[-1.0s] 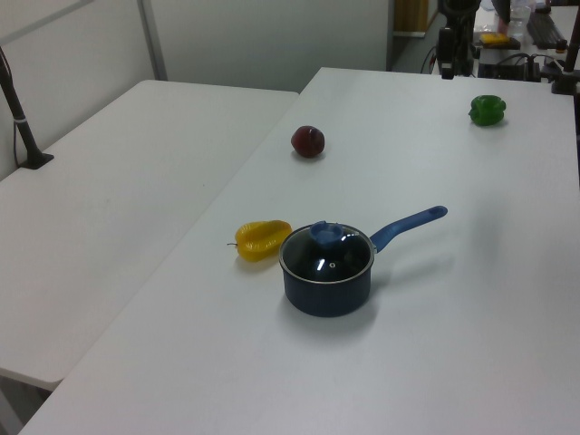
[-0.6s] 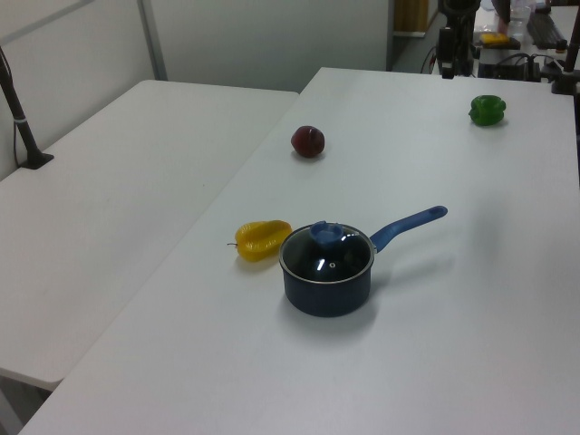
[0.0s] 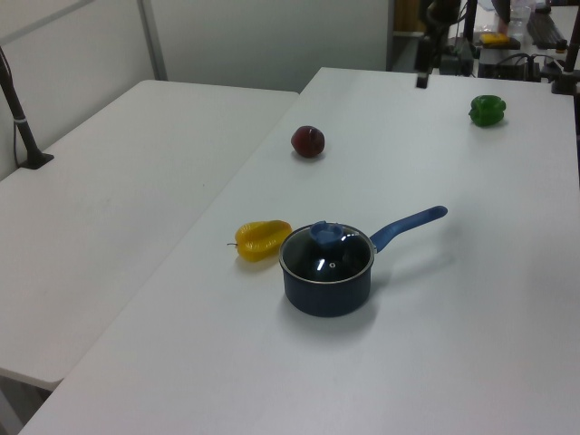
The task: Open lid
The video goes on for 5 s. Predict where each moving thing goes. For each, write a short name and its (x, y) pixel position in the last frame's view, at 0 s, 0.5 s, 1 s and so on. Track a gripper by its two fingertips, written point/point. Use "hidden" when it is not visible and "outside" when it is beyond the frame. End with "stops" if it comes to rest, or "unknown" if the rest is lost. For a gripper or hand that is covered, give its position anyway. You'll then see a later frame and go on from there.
glass pot lid with blue knob: (326, 252) (326, 252) (326, 252) (326, 252) (326, 252) (326, 252) (328, 248) (338, 215) (368, 160) (388, 163) (383, 182)
gripper: (434, 70)/(422, 89) (388, 122)/(379, 145) (351, 185)/(343, 210) (330, 213)/(320, 238) (331, 224)/(322, 248) (331, 229)/(323, 250) (331, 228)/(324, 246) (340, 198)/(332, 215) (377, 129)/(364, 141) (400, 148)/(387, 158) (389, 170)/(376, 180)

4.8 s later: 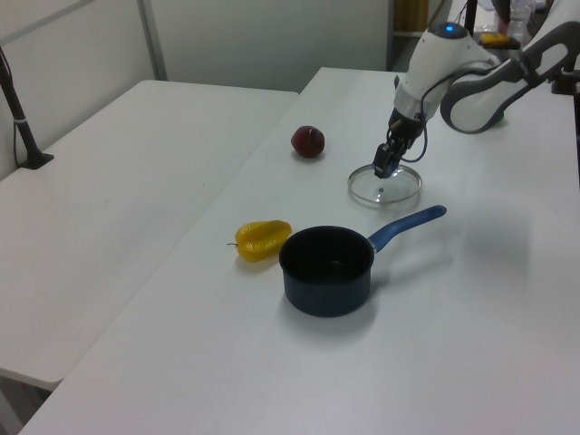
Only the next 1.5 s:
gripper: (393, 168)/(380, 178) (393, 163)/(374, 177) (390, 125)/(371, 143) (422, 97)/(409, 119)

